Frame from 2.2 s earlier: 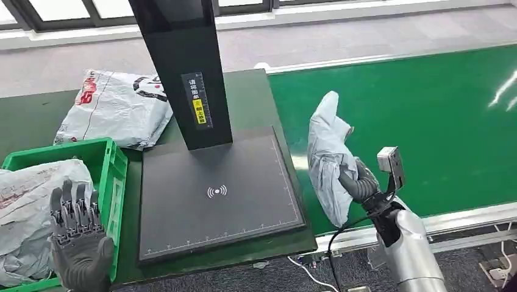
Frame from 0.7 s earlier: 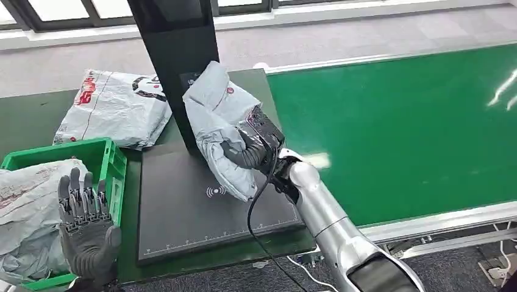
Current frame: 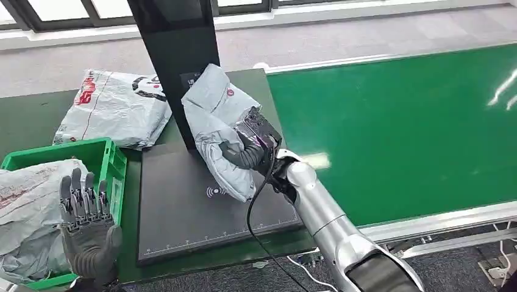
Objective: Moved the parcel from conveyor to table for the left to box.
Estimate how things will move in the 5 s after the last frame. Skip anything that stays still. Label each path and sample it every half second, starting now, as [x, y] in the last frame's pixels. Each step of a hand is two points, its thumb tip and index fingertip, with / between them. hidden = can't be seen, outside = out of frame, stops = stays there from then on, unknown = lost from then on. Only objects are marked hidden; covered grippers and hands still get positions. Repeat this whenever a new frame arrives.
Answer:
gray plastic parcel with red print: [222, 131] [222, 131] [222, 131] [190, 168] [162, 202] [148, 220] [148, 220] [148, 220] [148, 220] [146, 220] [142, 221]
left robot hand: [115, 228]/[103, 181] [115, 228]/[103, 181] [115, 228]/[103, 181] [116, 225]/[103, 179] [117, 223]/[104, 178] [118, 225]/[104, 180] [115, 229]/[101, 183] [113, 231]/[98, 185] [119, 231]/[100, 186] [126, 224]/[107, 183] [119, 208]/[120, 173]
right robot hand: [221, 145]/[237, 127] [221, 145]/[237, 127] [221, 145]/[237, 127] [198, 187]/[197, 151] [184, 211]/[174, 165] [186, 201]/[180, 153] [189, 180]/[188, 126] [193, 170]/[195, 110] [203, 164]/[213, 96] [231, 163]/[249, 86] [262, 174]/[284, 97]

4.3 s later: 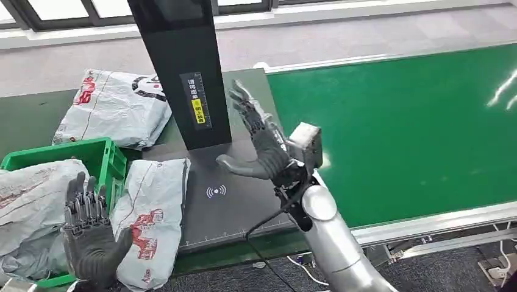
left robot hand: [128, 230]/[103, 187] [121, 214]/[115, 177] [115, 199]/[127, 167] [120, 197]/[135, 170] [130, 199]/[141, 175] [130, 194]/[147, 169] [124, 184]/[152, 156] [115, 206]/[143, 177] [109, 226]/[135, 197] [111, 231]/[137, 204] [117, 230]/[138, 207]
right robot hand: [218, 159]/[235, 81] [250, 170]/[270, 92] [281, 181]/[306, 103] [290, 184]/[315, 107] [294, 186]/[318, 108] [296, 187]/[321, 110] [298, 189]/[323, 112] [299, 180]/[338, 113] [299, 173]/[348, 113] [312, 171]/[362, 116] [337, 165]/[392, 123]

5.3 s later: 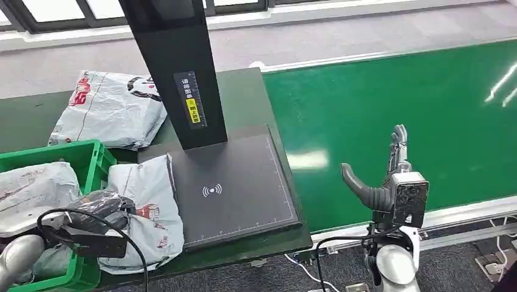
gray plastic parcel with red print: [139, 214] [136, 212] [125, 191] [104, 141] [79, 103] [57, 86] [10, 82] [6, 144] [18, 200] [27, 223] [33, 226]
left robot hand: [123, 225]/[134, 207] [127, 215]/[135, 202] [112, 187]/[119, 174] [79, 125]/[85, 113] [45, 79]/[49, 64] [29, 64]/[31, 47] outside outside outside [2, 222]/[8, 198] [4, 235]/[20, 180]
right robot hand: [344, 165]/[401, 126] [346, 166]/[402, 127] [351, 169]/[409, 130] [360, 173]/[423, 134] [370, 175]/[436, 139] [371, 176]/[437, 140] [371, 173]/[436, 137] [368, 173]/[434, 136] [372, 171]/[437, 135] stops

